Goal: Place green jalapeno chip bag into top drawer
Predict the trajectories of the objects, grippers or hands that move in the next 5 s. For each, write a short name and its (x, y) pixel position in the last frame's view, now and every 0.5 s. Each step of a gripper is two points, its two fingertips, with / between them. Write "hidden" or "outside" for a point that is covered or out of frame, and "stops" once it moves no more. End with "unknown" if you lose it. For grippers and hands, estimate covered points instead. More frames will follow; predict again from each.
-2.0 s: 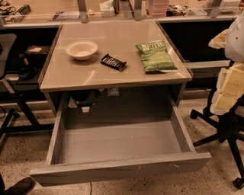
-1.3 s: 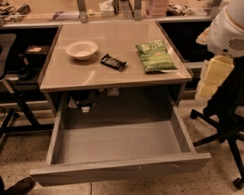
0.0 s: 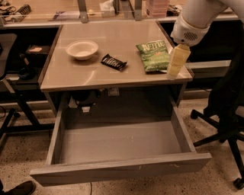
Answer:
green jalapeno chip bag: (156, 57) (156, 57) (156, 57) (156, 57) (156, 57) (156, 57) (156, 57) (156, 57) (157, 56) (156, 55) (160, 54)
robot gripper with yellow fingers: (170, 77)/(172, 36) (166, 69)/(169, 32) (163, 66)/(167, 31) (161, 66)/(164, 33) (158, 66)/(162, 35) (156, 69)/(160, 39) (155, 72)/(158, 43) (154, 70)/(157, 48) (153, 66)/(156, 54) (154, 64)/(156, 56) (158, 59)/(159, 54)

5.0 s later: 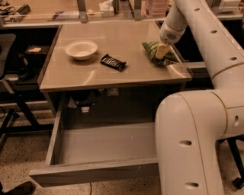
green jalapeno chip bag: (160, 54) (166, 53) (169, 55) (171, 60) (172, 65) (169, 69) (157, 84) (154, 92) (145, 114) (141, 120) (132, 128)
robot gripper with yellow fingers: (158, 59)/(159, 54) (165, 57)/(166, 52) (168, 59)/(169, 55) (170, 64)/(170, 59) (171, 68)/(172, 63) (168, 72)/(168, 67) (157, 86)/(157, 81) (154, 94)/(155, 88) (146, 115)/(146, 110) (142, 121)/(143, 116) (133, 129)/(134, 124)

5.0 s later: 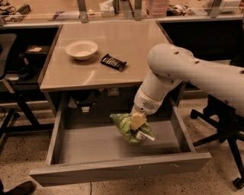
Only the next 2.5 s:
green jalapeno chip bag: (132, 128) (126, 132) (122, 136) (122, 136) (122, 137) (112, 143)
robot gripper with yellow fingers: (133, 129)/(134, 124) (127, 133)/(128, 128) (123, 137)/(124, 132) (123, 137)/(124, 132) (122, 139)/(124, 131) (120, 146)/(125, 122)

